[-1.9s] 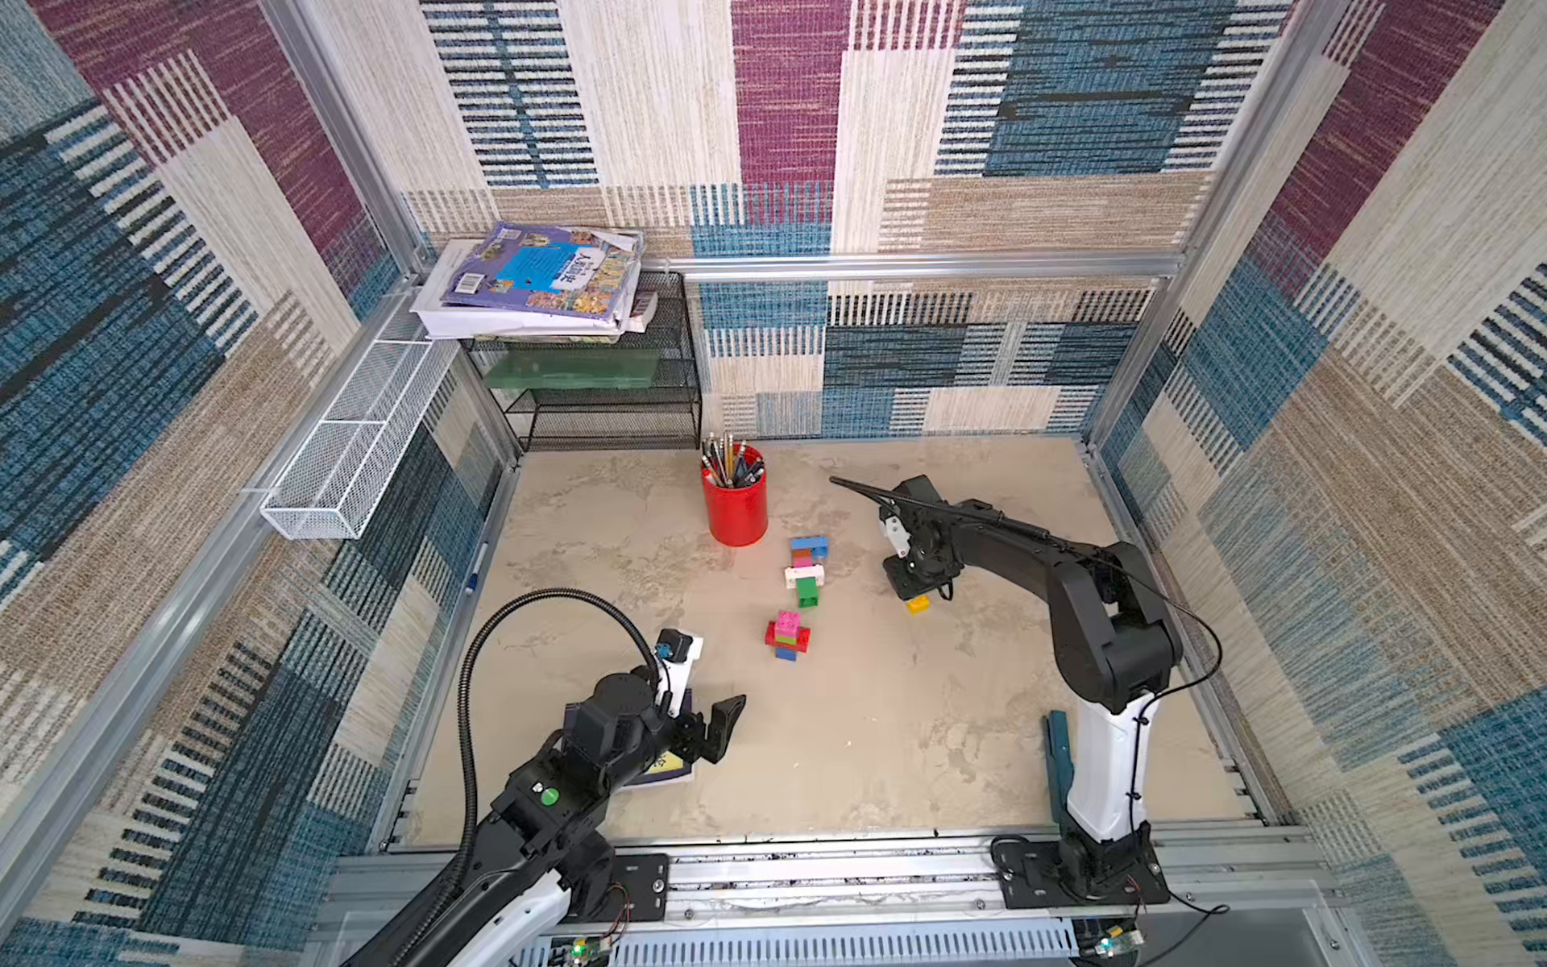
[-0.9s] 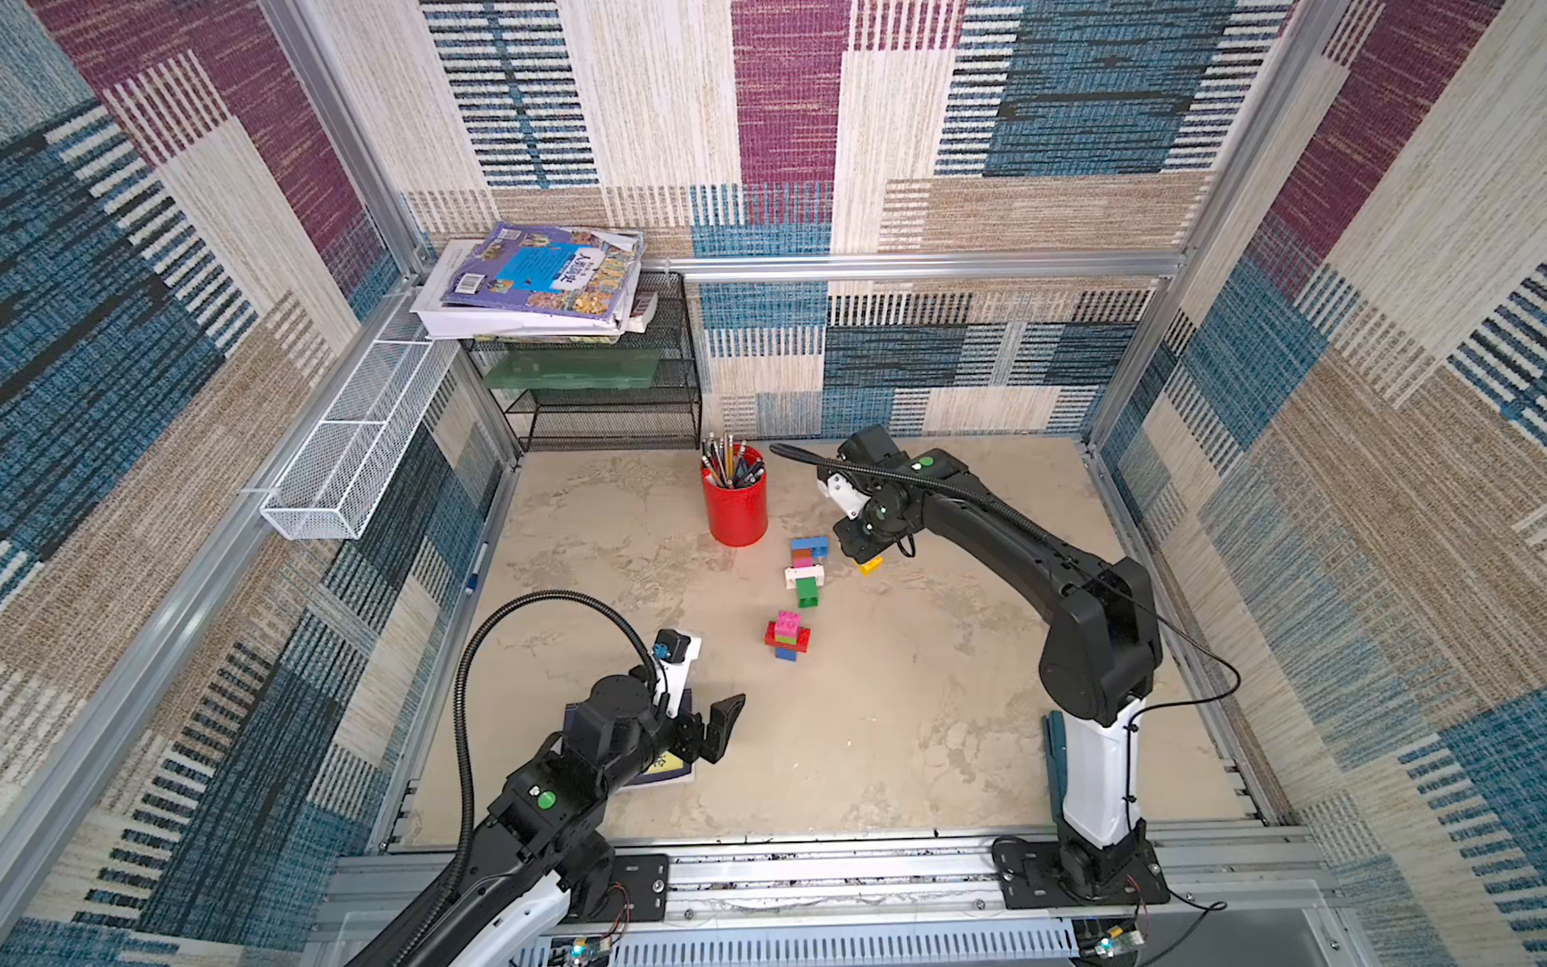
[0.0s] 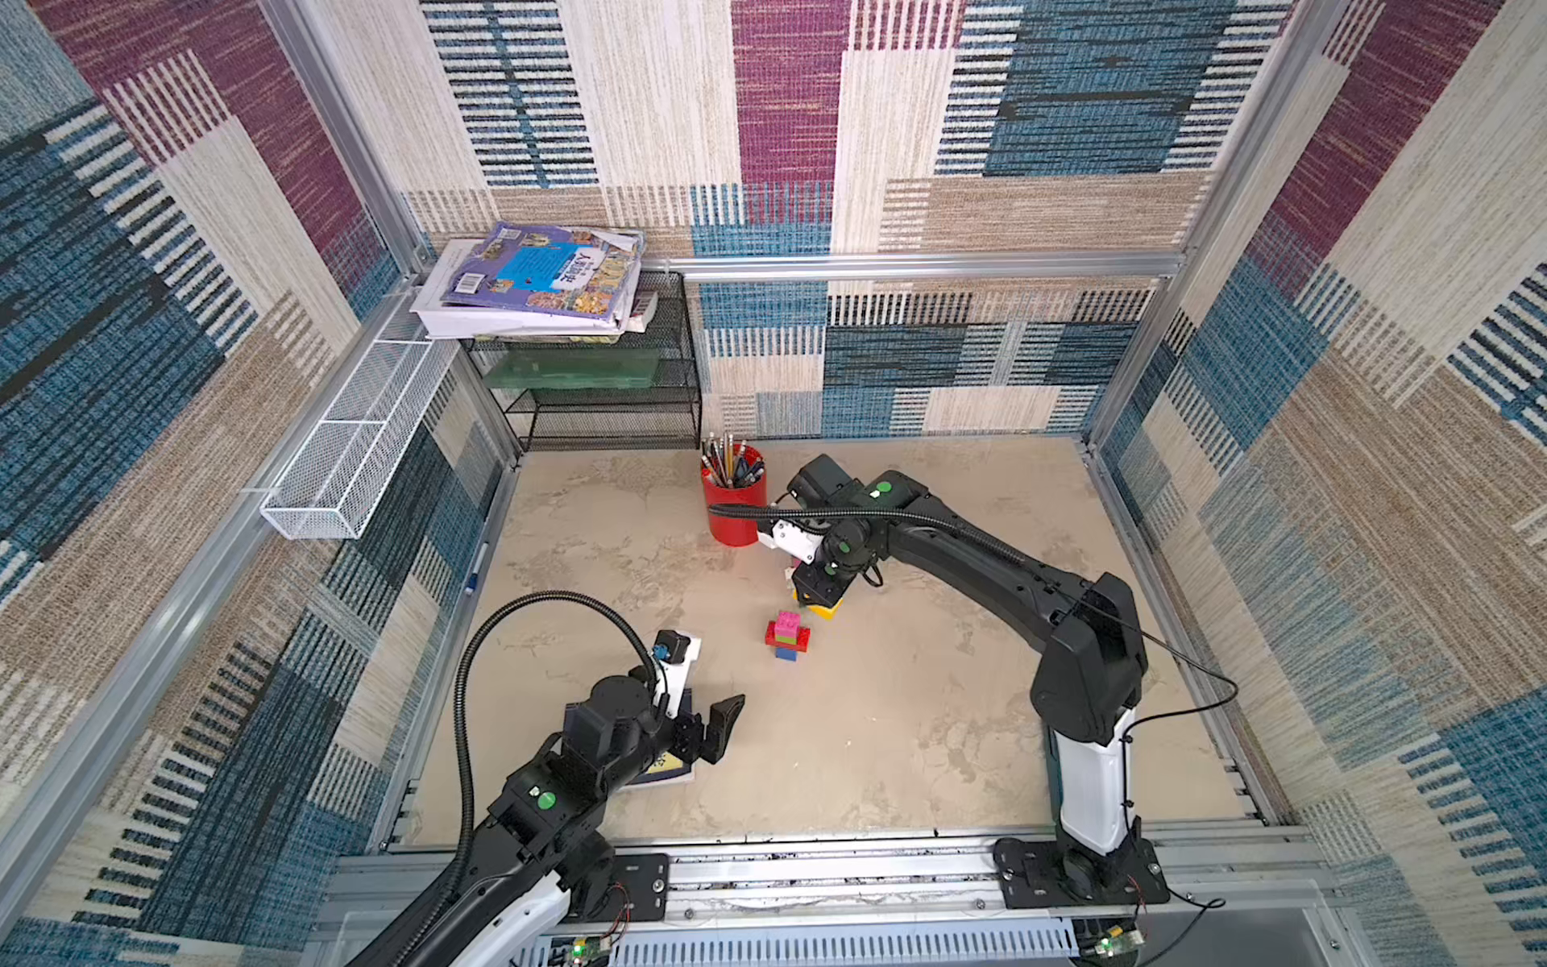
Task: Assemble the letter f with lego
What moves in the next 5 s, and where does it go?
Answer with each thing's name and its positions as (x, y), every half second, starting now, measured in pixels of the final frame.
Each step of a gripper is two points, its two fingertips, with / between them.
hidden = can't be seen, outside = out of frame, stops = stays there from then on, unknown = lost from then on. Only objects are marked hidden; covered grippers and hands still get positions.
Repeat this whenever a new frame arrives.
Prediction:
robot's right gripper: (802, 599)/(813, 584) (787, 615)/(796, 598) stops

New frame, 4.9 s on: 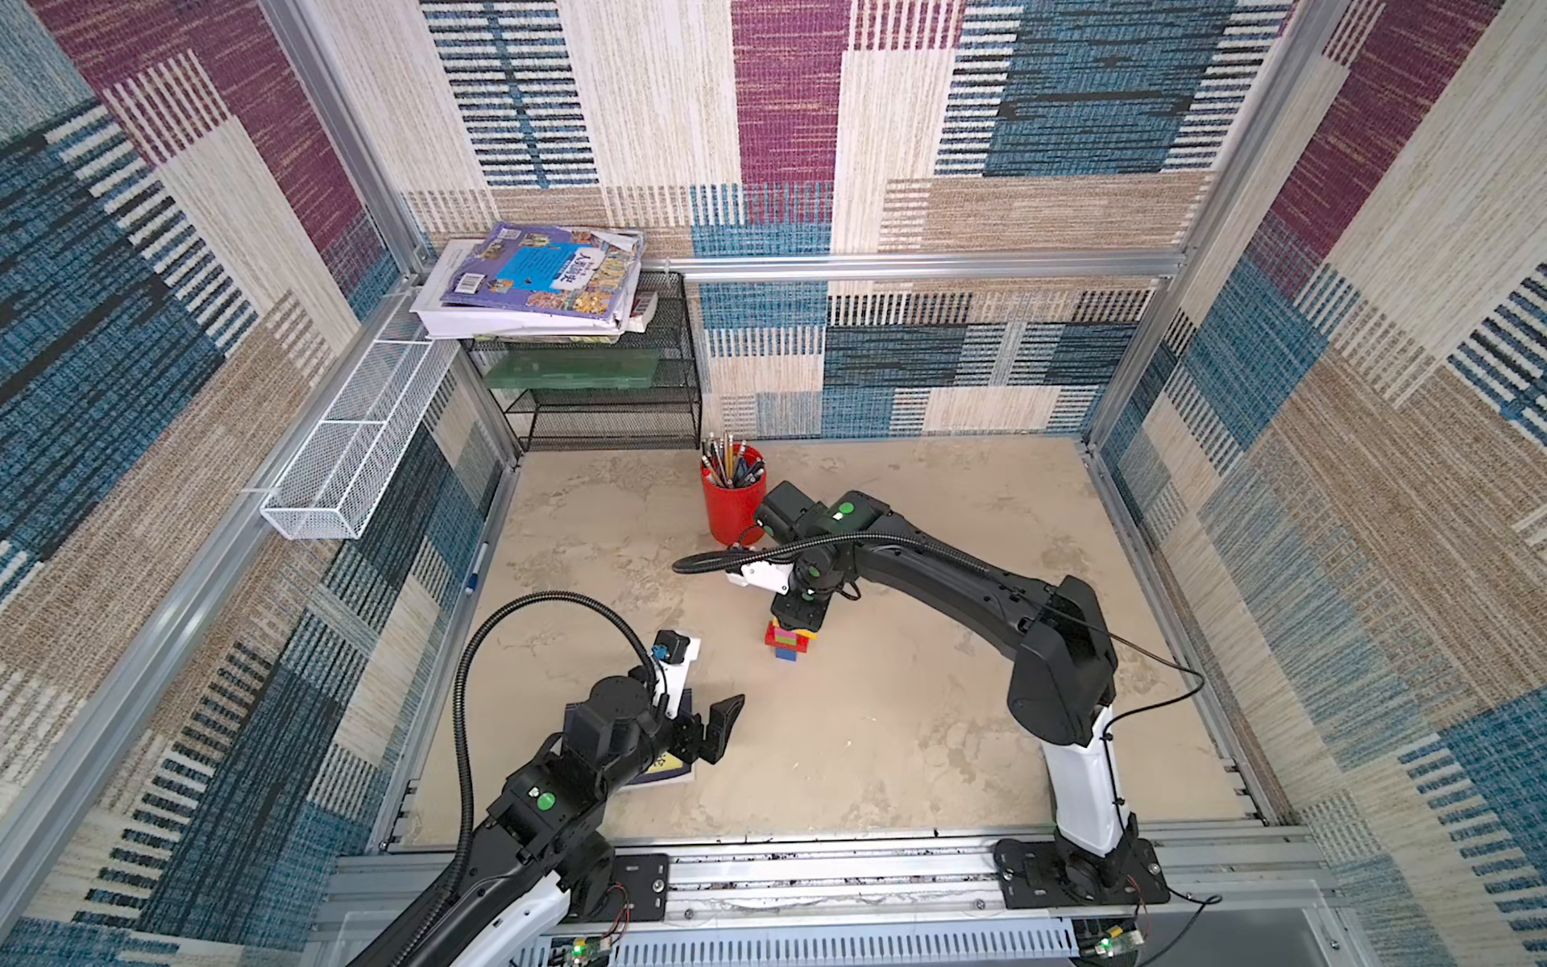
yellow lego brick: (800, 629) (800, 626) (800, 626) (800, 626) (802, 626) (809, 628) (815, 629) (818, 627) (830, 602) (849, 569) (874, 564)
blue, red, lime and pink lego stack: (788, 636) (788, 636) (788, 636) (788, 636) (792, 636) (801, 638) (805, 638) (805, 638) (811, 614) (824, 581) (844, 572)
robot's right gripper: (786, 627)/(792, 609) (788, 629)/(794, 612) (789, 629)/(795, 611) (789, 630)/(795, 612) (794, 627)/(799, 608) (801, 628)/(806, 609) (804, 633)/(810, 615) (805, 633)/(811, 615) (808, 608)/(816, 592) (837, 556)/(848, 545) (890, 527)/(900, 523)

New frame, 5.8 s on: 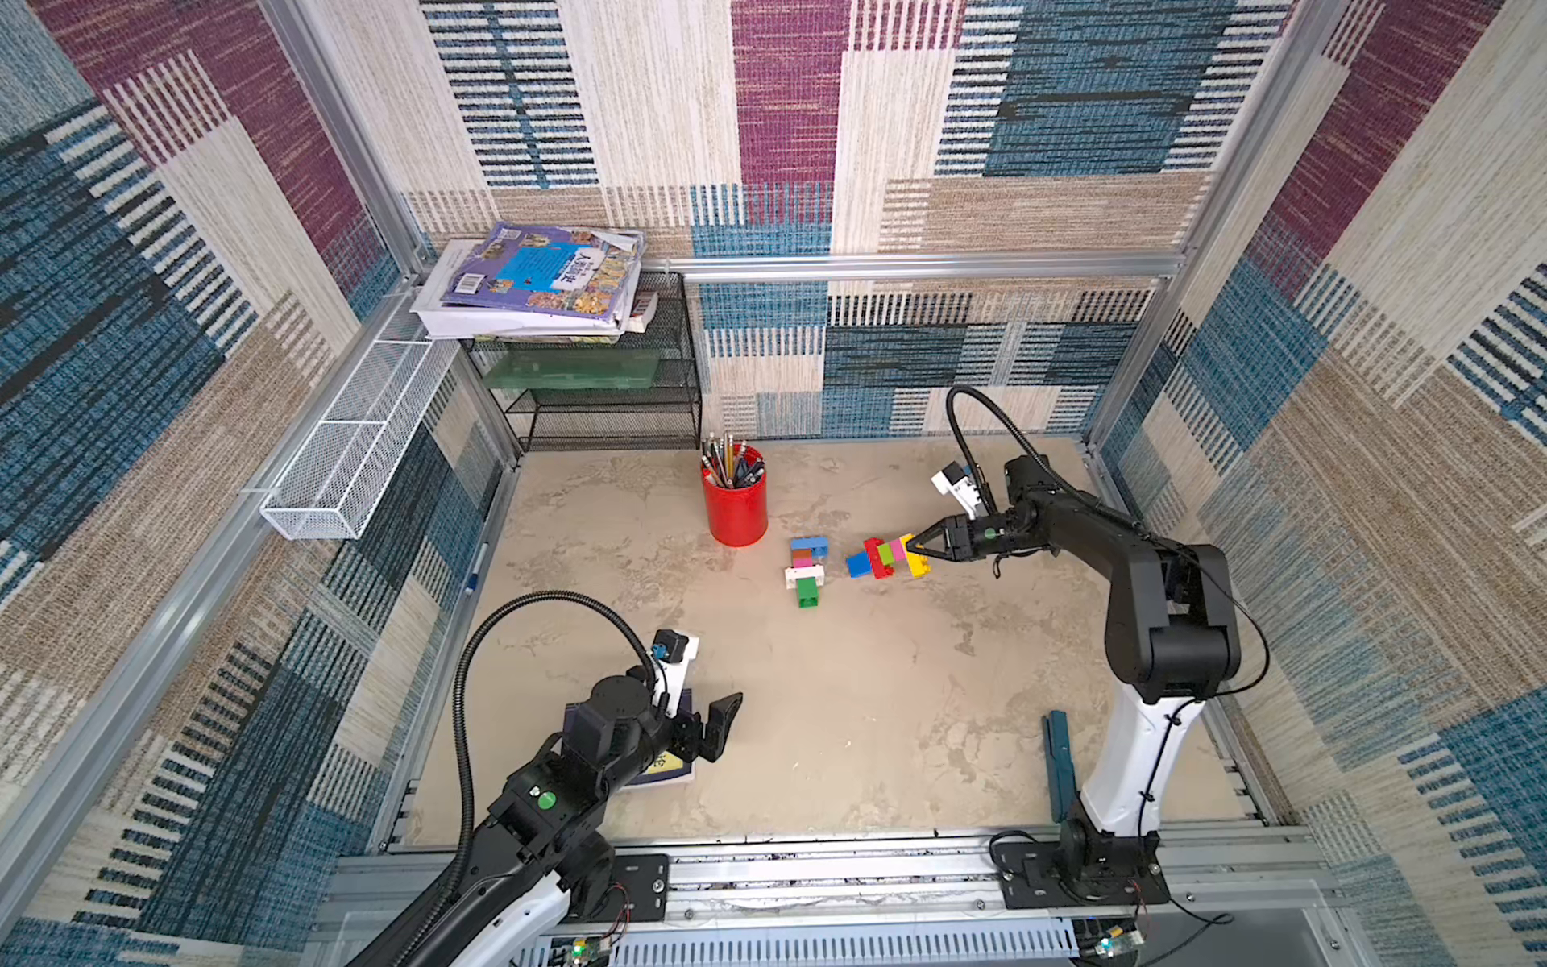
robot's left gripper: (683, 670)/(741, 697) (683, 670)/(741, 697) (683, 670)/(741, 697) (683, 670)/(741, 697) (683, 670)/(741, 697) (680, 655)/(741, 674) (691, 623)/(754, 636) (704, 604)/(768, 613) (738, 584)/(801, 589) (799, 571)/(833, 573) (829, 566)/(849, 567)
robot's right gripper: (908, 545)/(914, 546) (909, 553)/(914, 555) (908, 558)/(912, 561) (909, 560)/(914, 562) (909, 562)/(915, 565) (921, 553)/(932, 554) (927, 558)/(941, 559) (912, 552)/(953, 554) (881, 546)/(920, 542) (877, 543)/(905, 543) (886, 546)/(903, 547)

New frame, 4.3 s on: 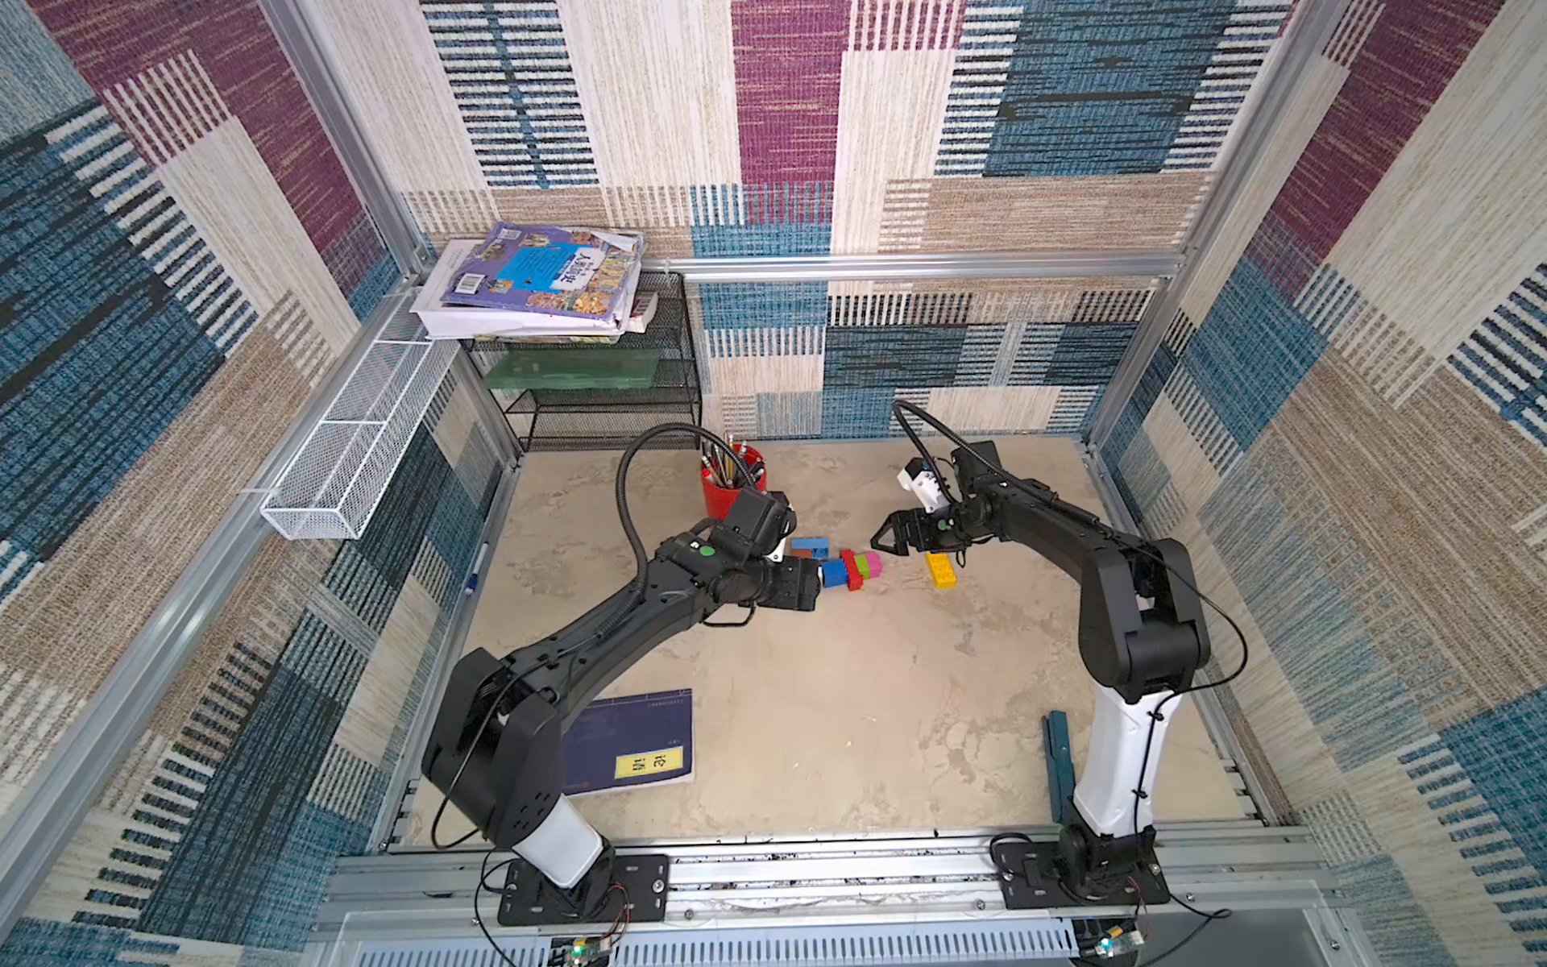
robot's left gripper: (767, 583)/(820, 588) (825, 565)/(847, 566) (831, 566)/(850, 566) (828, 553)/(846, 554) (833, 561)/(850, 561) (839, 579)/(852, 579) (854, 587)/(867, 588) (835, 553)/(850, 554) (772, 537)/(795, 540) (738, 555)/(764, 559) (726, 570)/(752, 575)
robot's right gripper: (873, 543)/(909, 540) (884, 543)/(903, 544) (883, 546)/(898, 548) (883, 550)/(896, 552) (880, 554)/(893, 556) (878, 563)/(891, 565) (874, 567)/(896, 569) (884, 531)/(912, 532) (847, 494)/(880, 497) (896, 486)/(943, 504) (819, 519)/(874, 515)

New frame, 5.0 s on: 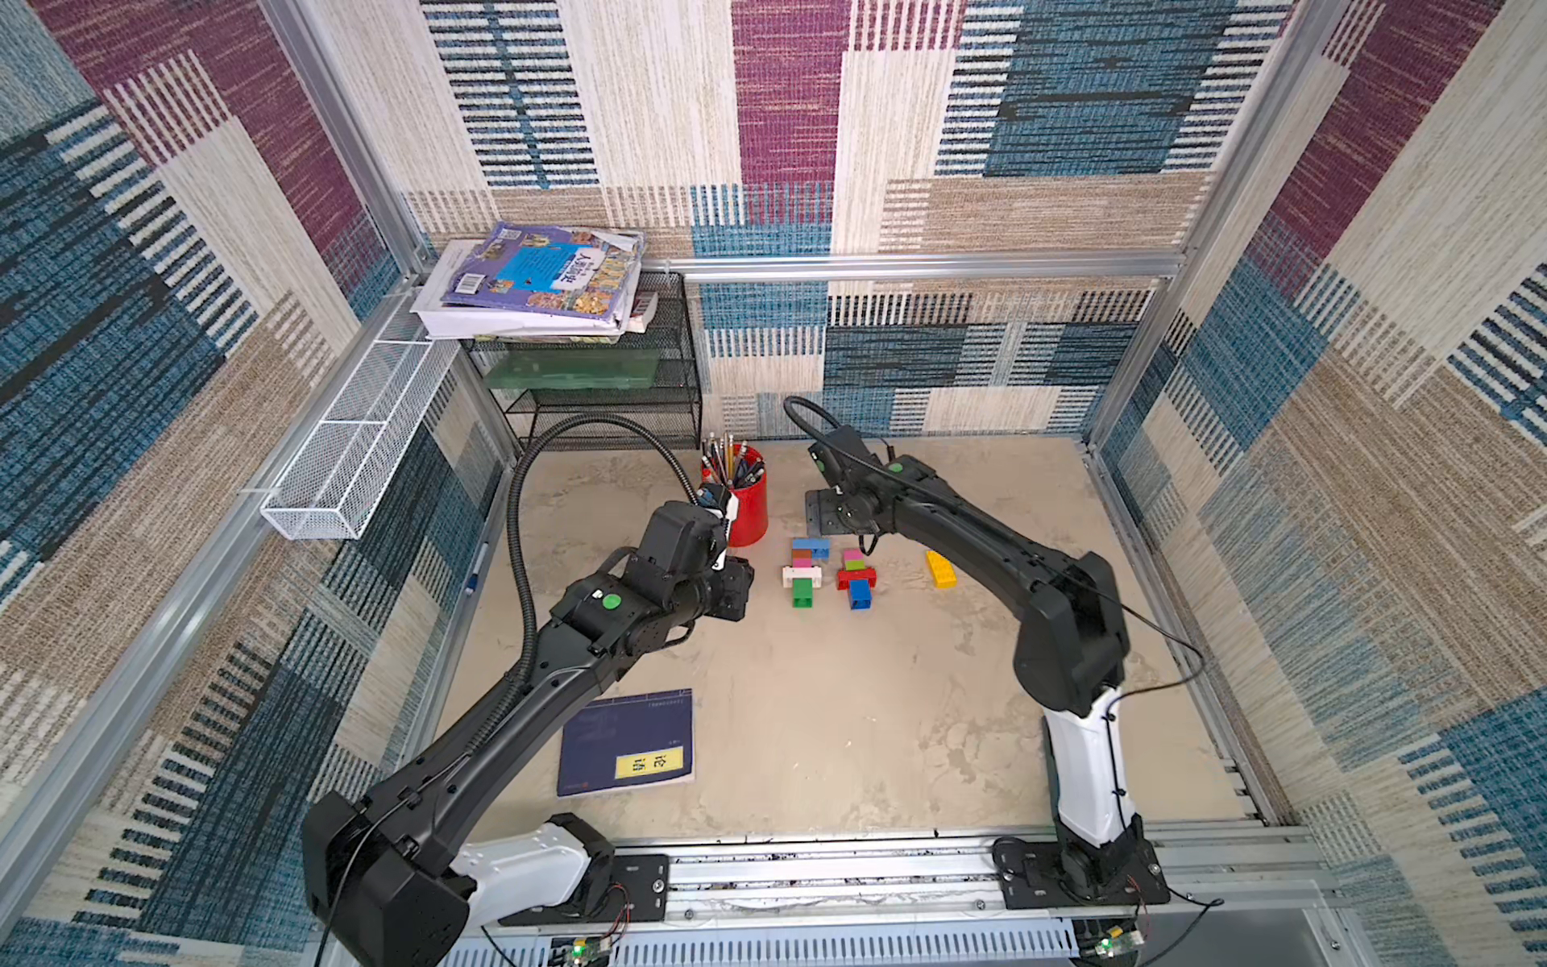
blue, red, lime and pink lego stack: (856, 578) (856, 578) (856, 578) (856, 578) (856, 578) (848, 572) (848, 559) (845, 553) (838, 552) stops
robot's left gripper: (726, 569)/(753, 574) (721, 581)/(748, 586) (723, 583)/(750, 588) (724, 585)/(751, 590) (725, 585)/(751, 590) (724, 585)/(750, 590) (724, 593)/(762, 601) (781, 586)/(815, 591) (806, 575)/(837, 579) (815, 567)/(844, 571) (818, 568)/(840, 571)
robot's right gripper: (820, 516)/(876, 513) (824, 551)/(876, 547) (837, 561)/(876, 559) (837, 551)/(864, 549) (842, 555)/(861, 554) (833, 547)/(852, 545) (835, 531)/(855, 529) (830, 514)/(851, 514) (822, 515)/(844, 515) stops

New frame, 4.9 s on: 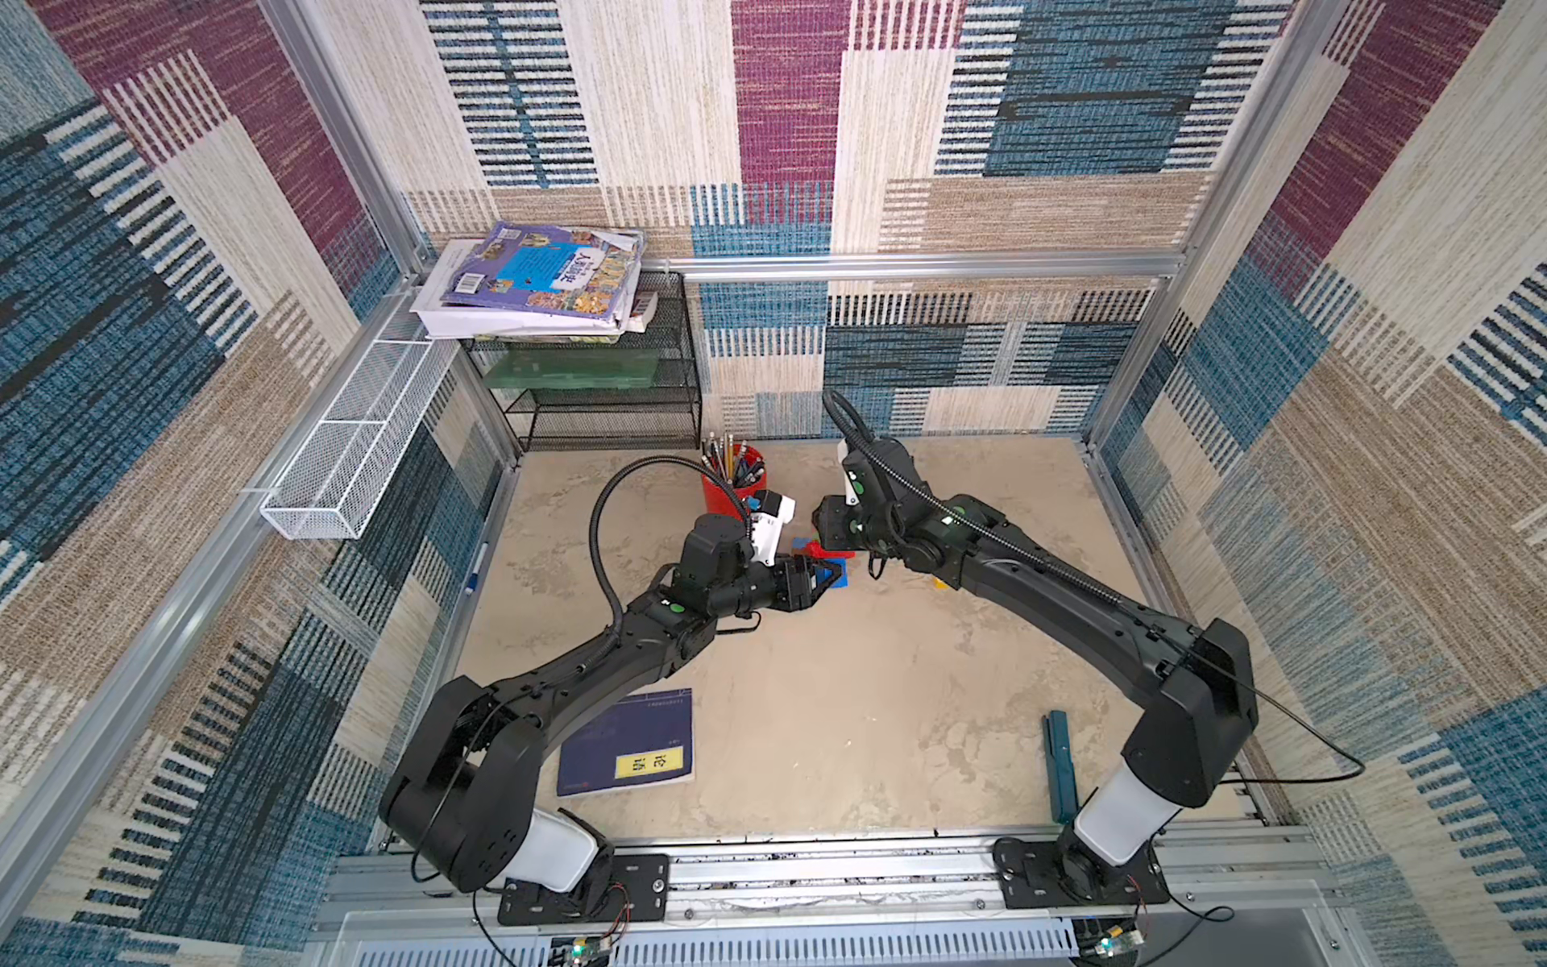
blue, red, lime and pink lego stack: (832, 554) (833, 555) (834, 556) (828, 568) (831, 600) (849, 616) (865, 626) stops
robot's left gripper: (818, 568)/(841, 571) (821, 569)/(838, 571) (823, 569)/(838, 571) (817, 578)/(832, 584) (819, 608)/(835, 619) (840, 621)/(854, 636) (855, 630)/(868, 647) stops
robot's right gripper: (814, 517)/(835, 517) (811, 517)/(838, 517) (806, 514)/(842, 514) (815, 504)/(860, 504) (852, 557)/(905, 550) (869, 599)/(920, 590) (866, 597)/(911, 587) (869, 601)/(913, 593) (871, 609)/(909, 601) (873, 610)/(906, 603) (875, 613)/(898, 608)

